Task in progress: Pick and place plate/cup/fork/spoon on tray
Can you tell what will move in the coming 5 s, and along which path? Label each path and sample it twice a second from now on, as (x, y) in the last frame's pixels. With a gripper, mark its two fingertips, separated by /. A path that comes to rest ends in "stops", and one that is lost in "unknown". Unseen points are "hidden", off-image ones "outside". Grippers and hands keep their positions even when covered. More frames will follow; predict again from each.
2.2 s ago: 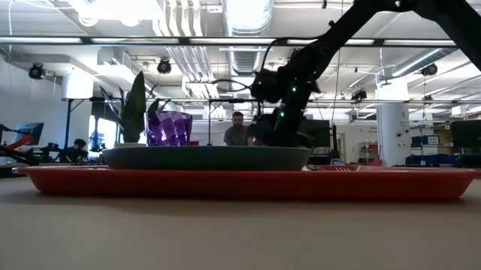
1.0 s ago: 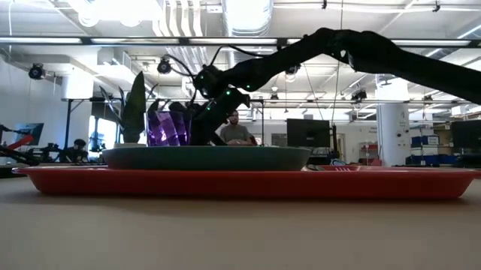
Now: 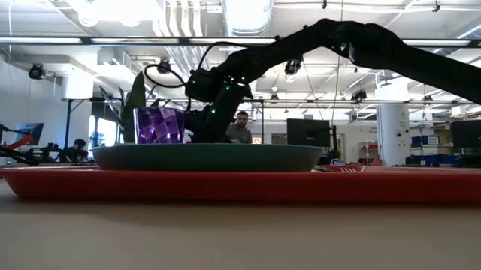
robot's right gripper: (190, 172)/(191, 172) (188, 171)/(188, 171) (195, 133)/(195, 133) (199, 159)/(199, 159) (204, 177)/(205, 177) (201, 175)/(201, 175) (215, 80)/(215, 80) outside outside outside outside

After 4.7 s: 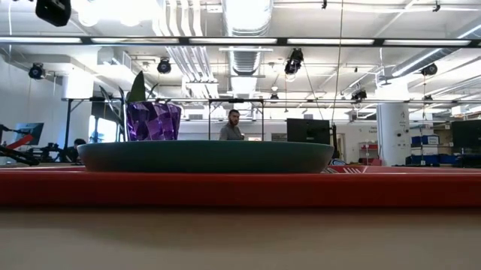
robot's left gripper: outside outside outside outside outside (64, 24)/(64, 24) (107, 50)/(107, 50) (113, 52)/(113, 52) (112, 53)/(112, 53) (113, 57)/(113, 57) (114, 61)/(114, 61)
robot's right gripper: outside outside outside outside outside outside (454, 49)/(454, 49) (421, 72)/(420, 72) (393, 88)/(393, 88) (383, 111)/(382, 111) (399, 86)/(399, 86)

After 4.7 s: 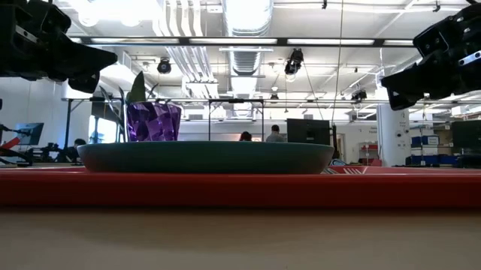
robot's left gripper: (113, 60)/(113, 60) (113, 56)/(113, 56) (112, 54)/(112, 54) (106, 55)/(106, 55) (107, 68)/(107, 68) (108, 82)/(108, 82) (109, 78)/(109, 78) (109, 82)/(109, 82) stops
robot's right gripper: (382, 117)/(382, 117) (405, 73)/(405, 73) (392, 85)/(392, 85) (425, 99)/(425, 99) (426, 111)/(426, 111) stops

